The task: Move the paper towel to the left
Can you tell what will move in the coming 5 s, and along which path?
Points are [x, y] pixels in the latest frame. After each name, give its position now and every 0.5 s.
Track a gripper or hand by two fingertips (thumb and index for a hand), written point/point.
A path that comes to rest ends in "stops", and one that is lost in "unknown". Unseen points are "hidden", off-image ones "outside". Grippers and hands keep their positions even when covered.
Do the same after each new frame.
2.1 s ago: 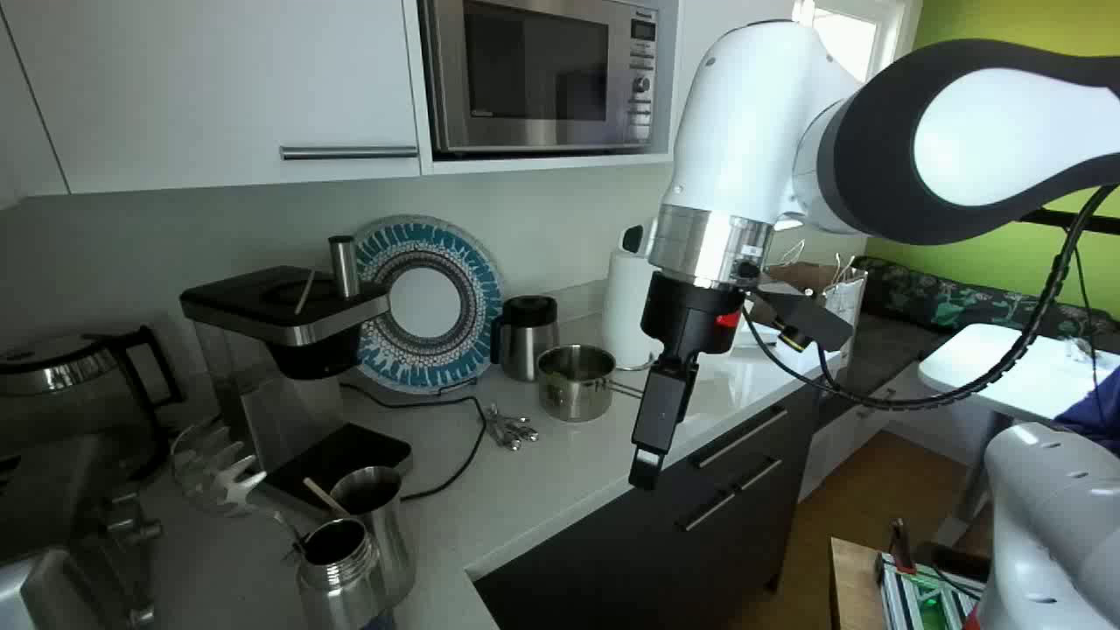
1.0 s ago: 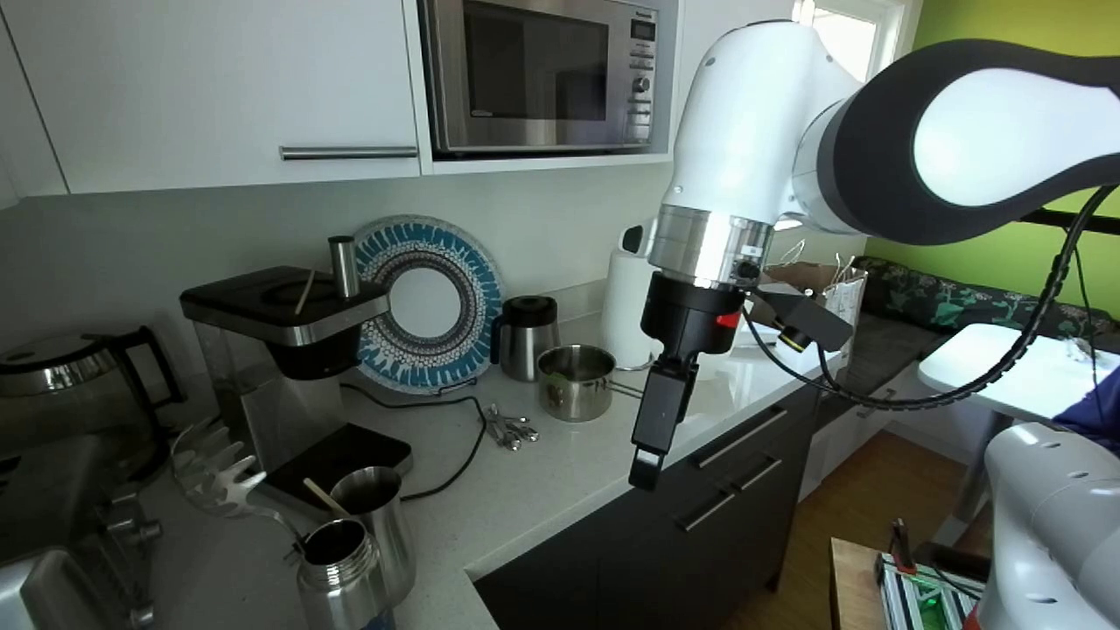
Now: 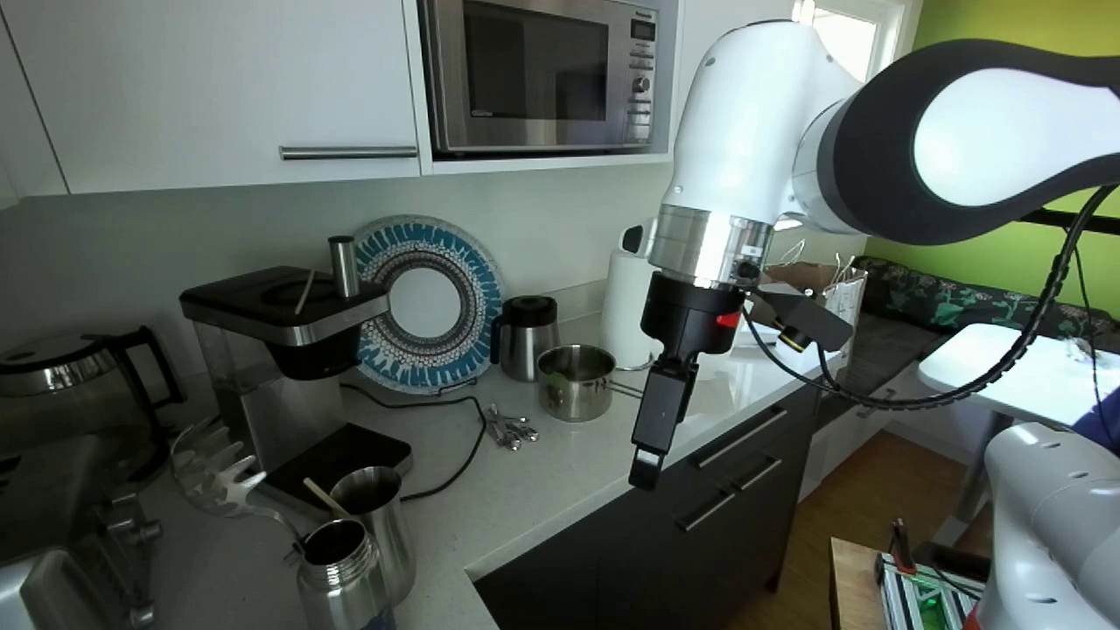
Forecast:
human hand: outside outside outside outside [995, 469]/[979, 475] [1010, 466]/[997, 471] outside outside [1033, 465]/[1020, 468] [1015, 494]/[998, 494] [1007, 512]/[990, 510]
gripper: [659, 438]/[643, 481] [659, 438]/[643, 481] [659, 438]/[643, 481] [624, 377]/[601, 413] [628, 270]/[599, 282] [684, 244]/[652, 244] [691, 213]/[658, 206] [718, 232]/[683, 228] [716, 234]/[681, 232] [682, 239]/[650, 241] [670, 237]/[640, 241]

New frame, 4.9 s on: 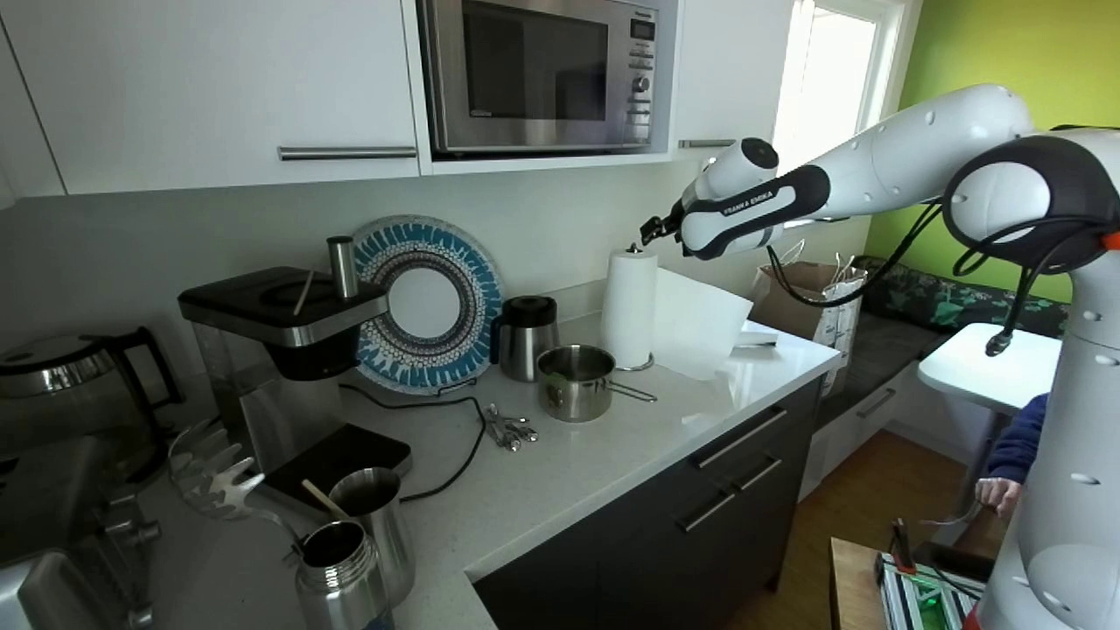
white paper towel roll on holder: [647, 315] [647, 315] [647, 315] [646, 315] [645, 315] [644, 315] [641, 314] [633, 310] [607, 304] [576, 303] [536, 334]
gripper: [674, 239]/[644, 243] [655, 239]/[630, 243] [639, 242]/[619, 246] [633, 241]/[624, 242] [647, 245]/[626, 247] [636, 249]/[632, 249] [631, 250]/[627, 250] [653, 226]/[649, 227] [642, 203]/[638, 204] [583, 196]/[580, 197] [543, 216]/[540, 216]

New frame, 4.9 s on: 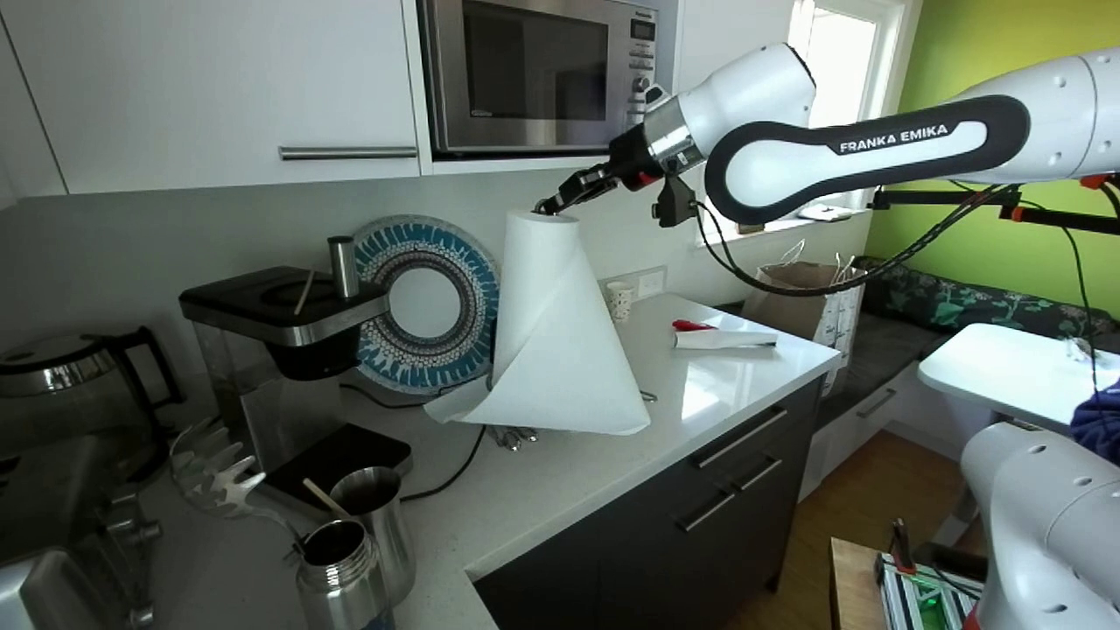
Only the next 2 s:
white paper towel roll on holder: [543, 326] [516, 358] [526, 375] [539, 390] [551, 406]
gripper: [550, 208]/[548, 209] [532, 238]/[530, 238] [543, 279]/[541, 280] [544, 302]/[542, 303] [541, 295]/[534, 303]

